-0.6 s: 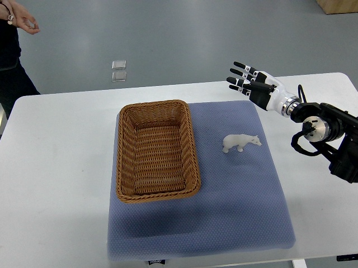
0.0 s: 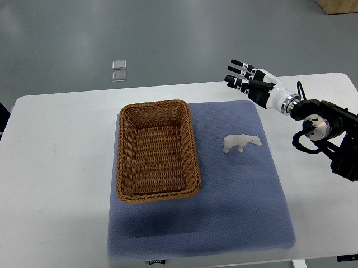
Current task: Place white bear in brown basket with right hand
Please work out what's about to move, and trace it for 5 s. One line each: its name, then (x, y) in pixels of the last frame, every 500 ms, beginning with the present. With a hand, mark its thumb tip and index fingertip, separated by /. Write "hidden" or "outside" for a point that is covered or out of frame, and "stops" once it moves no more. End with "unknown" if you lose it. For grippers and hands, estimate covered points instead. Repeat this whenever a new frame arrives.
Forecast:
white toy bear: (241, 143) (241, 143) (241, 143) (241, 143) (241, 143) (240, 141) (236, 135) (204, 125) (174, 126) (157, 147) (160, 164)
right robot hand: (233, 81)/(232, 61) (236, 105)/(226, 80) (239, 128)/(221, 98) (243, 147)/(219, 116) (242, 151)/(219, 127) (238, 147)/(222, 133) (235, 139)/(220, 130) (204, 130)/(188, 120) (175, 129)/(155, 115) (159, 142)/(131, 121) (161, 126)/(132, 88)

